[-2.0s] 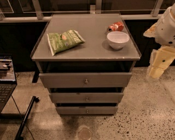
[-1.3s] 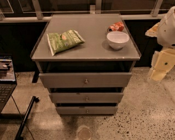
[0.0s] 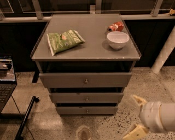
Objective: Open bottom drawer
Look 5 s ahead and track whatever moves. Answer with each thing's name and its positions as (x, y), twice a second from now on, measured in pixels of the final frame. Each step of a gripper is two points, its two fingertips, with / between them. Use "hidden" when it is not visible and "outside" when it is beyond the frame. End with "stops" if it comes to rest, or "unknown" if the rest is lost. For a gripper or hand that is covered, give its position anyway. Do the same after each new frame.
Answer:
robot gripper: (132, 96)/(120, 139) (122, 109)/(115, 134) (119, 115)/(116, 126) (117, 117)/(117, 120) (116, 112)/(116, 114) (115, 107)/(115, 109) (112, 109)/(112, 110) (112, 108)/(111, 110) (111, 109)/(110, 110) (110, 110)/(108, 111) (107, 113)/(105, 114)

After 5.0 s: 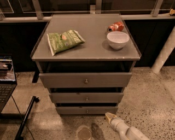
robot gripper: (107, 113)/(105, 114) (106, 112)/(105, 114) (105, 110)/(103, 111) (105, 107)/(103, 108) (105, 105)/(104, 106) (105, 104)/(104, 105) (105, 104)/(104, 105) (104, 104)/(103, 105) (101, 104)/(100, 105) (98, 104)/(97, 106) (95, 105)/(95, 106)

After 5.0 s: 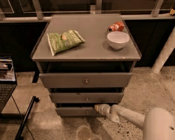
robot gripper: (95, 105)/(95, 106) (103, 117)/(103, 119) (107, 120)/(106, 121) (106, 117)/(106, 119) (106, 114)/(105, 115) (105, 110)/(104, 111) (104, 108)/(104, 109) (106, 105)/(105, 107) stops

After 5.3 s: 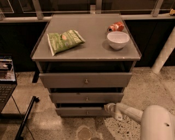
gray wooden drawer with metal knob: (87, 110) (87, 111) (87, 111) (87, 112) (87, 114) (87, 114) (87, 114) (87, 114) (87, 115) (87, 117) (87, 119)
robot gripper: (105, 105)/(104, 107) (105, 105)/(104, 107) (105, 106)/(104, 107) (106, 108)/(105, 109) (105, 112)/(105, 114) (105, 111)/(104, 113) (104, 111)/(104, 112) (104, 112)/(104, 113) (104, 114)/(104, 116) (104, 116)/(103, 118) (105, 119)/(104, 121)

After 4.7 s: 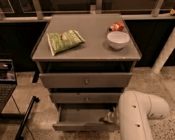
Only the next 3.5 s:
gray wooden drawer with metal knob: (87, 118) (87, 120) (87, 121) stops
robot gripper: (104, 117)/(103, 118) (105, 121)/(104, 122) (106, 124)/(105, 126) (107, 126)/(107, 128) (108, 125)/(108, 126) (108, 121)/(108, 123) (109, 120)/(107, 122) (111, 118)/(105, 124)

